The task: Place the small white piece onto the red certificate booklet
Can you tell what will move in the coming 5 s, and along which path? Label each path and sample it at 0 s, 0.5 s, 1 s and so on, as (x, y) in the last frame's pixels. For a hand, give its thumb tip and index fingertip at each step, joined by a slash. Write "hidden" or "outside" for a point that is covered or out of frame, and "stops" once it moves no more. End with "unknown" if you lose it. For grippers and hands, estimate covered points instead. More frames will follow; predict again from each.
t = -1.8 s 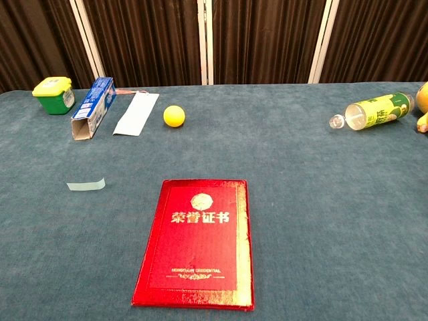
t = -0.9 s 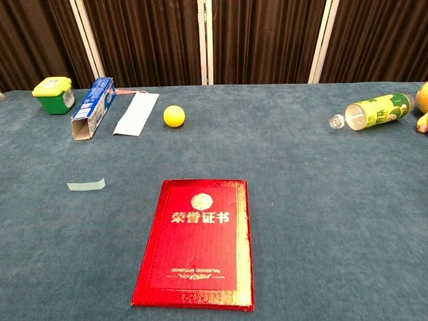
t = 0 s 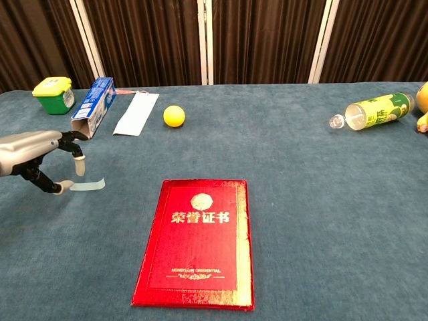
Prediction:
small white paper strip: (86, 185) (86, 185) (112, 174) (151, 174) (191, 199) (199, 221) stops
left robot hand: (72, 183)/(81, 175) (78, 191)/(84, 185) (103, 177)/(108, 174) (142, 174)/(146, 173) (180, 201)/(194, 191) (172, 216)/(208, 174) (125, 154)/(173, 87) outside outside outside outside
right robot hand: outside outside outside outside outside outside outside outside (350, 159)/(301, 165) (263, 184)/(229, 200) (227, 201)/(203, 221)

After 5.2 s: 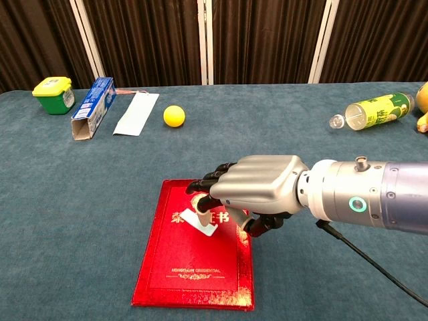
small white paper strip: (199, 223) (202, 220) (208, 218) (222, 218) (227, 217) stops
right robot hand: (227, 206)/(205, 225) (233, 218)/(213, 234) (239, 215)/(221, 232) (242, 213)/(225, 232) (239, 212)/(222, 229) (239, 214)/(224, 231) (238, 212)/(223, 230) (236, 212)/(221, 230) (233, 217)/(220, 233) (238, 218)/(224, 235) (237, 217)/(223, 234)

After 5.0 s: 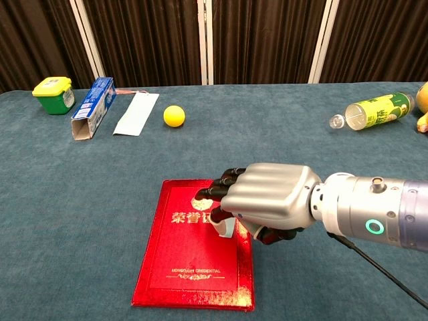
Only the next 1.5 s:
right robot hand: (237, 217)/(223, 234) (243, 219)/(229, 235) (239, 202)/(222, 219) (307, 121)/(251, 107)

